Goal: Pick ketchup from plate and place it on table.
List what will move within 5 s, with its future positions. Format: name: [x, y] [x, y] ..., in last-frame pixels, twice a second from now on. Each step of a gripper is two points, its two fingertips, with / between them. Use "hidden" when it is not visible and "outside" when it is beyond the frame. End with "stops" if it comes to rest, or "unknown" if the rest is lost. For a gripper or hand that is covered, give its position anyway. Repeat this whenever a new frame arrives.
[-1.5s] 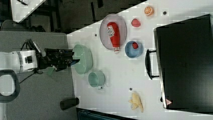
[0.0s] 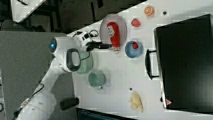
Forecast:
red ketchup bottle: [114, 36] [114, 36] [114, 36] [112, 36] [110, 36] [108, 36] [111, 44] [116, 54] [121, 64] [127, 66] [125, 68]
black robot gripper: [112, 46]/[108, 47] [116, 43]/[111, 43] [119, 39]/[114, 40] [119, 38]/[114, 39] [117, 39]/[112, 39] [115, 39]/[110, 40] [118, 47]/[112, 47] [123, 58]/[117, 58] [128, 69]/[122, 68] [131, 70]/[123, 67] [123, 69]/[114, 63]

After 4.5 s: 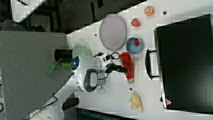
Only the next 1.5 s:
black robot gripper: [131, 70]/[124, 68] [124, 69]/[115, 63] [106, 70]/[93, 60] [84, 71]/[67, 57]

